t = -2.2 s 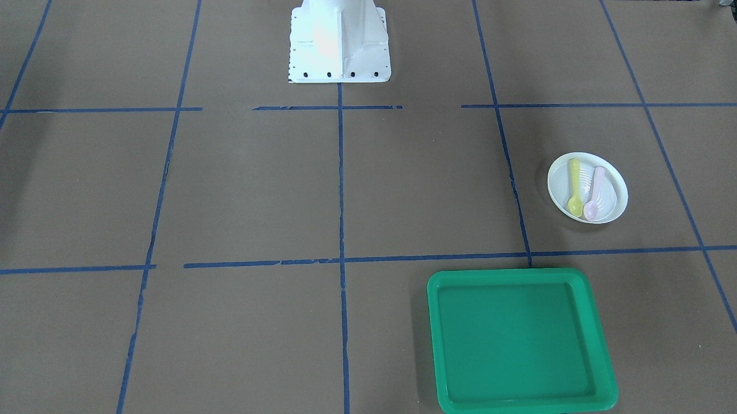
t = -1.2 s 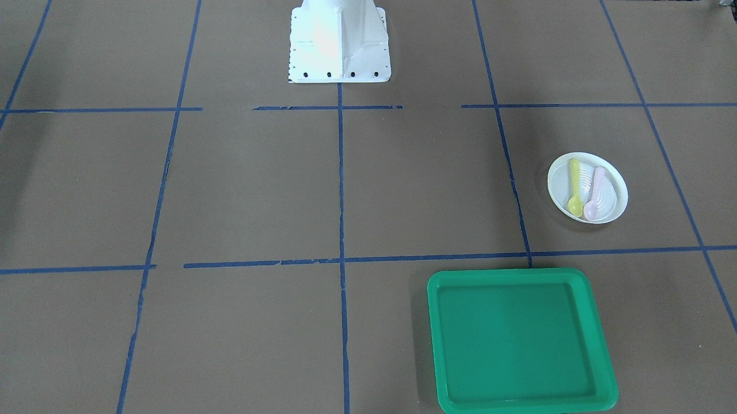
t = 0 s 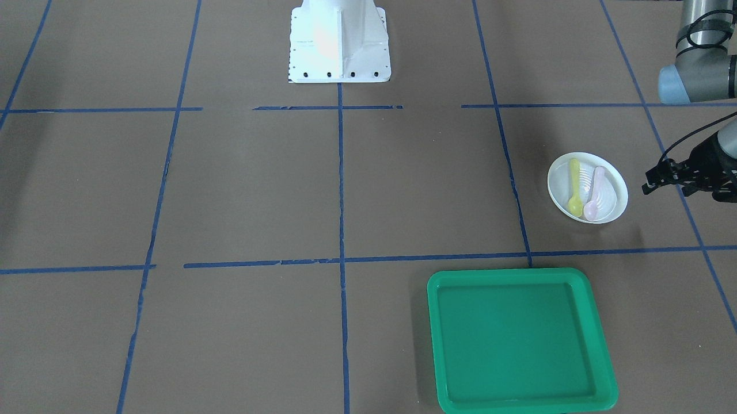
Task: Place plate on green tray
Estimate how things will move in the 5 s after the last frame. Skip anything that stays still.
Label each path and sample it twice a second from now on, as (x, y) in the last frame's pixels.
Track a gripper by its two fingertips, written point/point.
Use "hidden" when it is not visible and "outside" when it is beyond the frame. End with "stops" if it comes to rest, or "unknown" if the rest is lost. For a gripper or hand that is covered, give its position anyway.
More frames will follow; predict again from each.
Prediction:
white plate with two spoons: (587, 187) (587, 187) (587, 187) (587, 187) (587, 187) (587, 187) (586, 188) (583, 177) (578, 174) (567, 215) (557, 255)
robot's left gripper: (682, 194)/(645, 191) (663, 197)/(627, 195) (646, 196)/(610, 192) (632, 197)/(613, 195) (630, 196)/(613, 194) (628, 196)/(611, 194) (621, 194)/(616, 194) (611, 182)/(610, 181) (617, 167)/(617, 167) (626, 194)/(625, 194) (594, 237)/(593, 238)

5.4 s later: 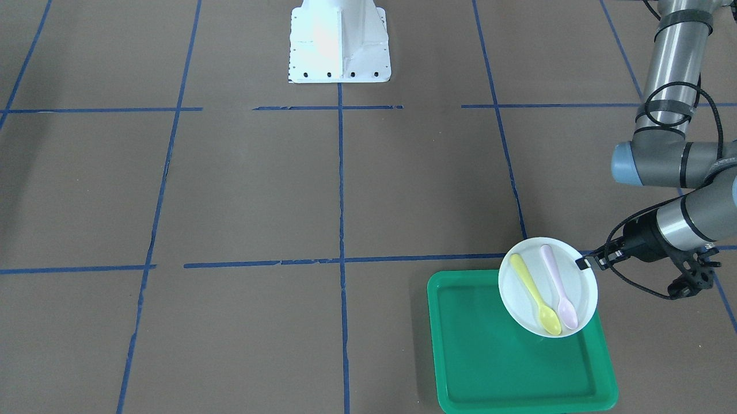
white plate with two spoons: (548, 287) (537, 300) (525, 312) (514, 324) stops
robot's left gripper: (577, 265)/(577, 265) (550, 290)/(550, 290) (538, 290)/(537, 292) (547, 278)/(532, 297) (565, 273)/(548, 293) (599, 245)/(572, 256) (666, 215)/(624, 210) outside/(728, 192) outside outside outside

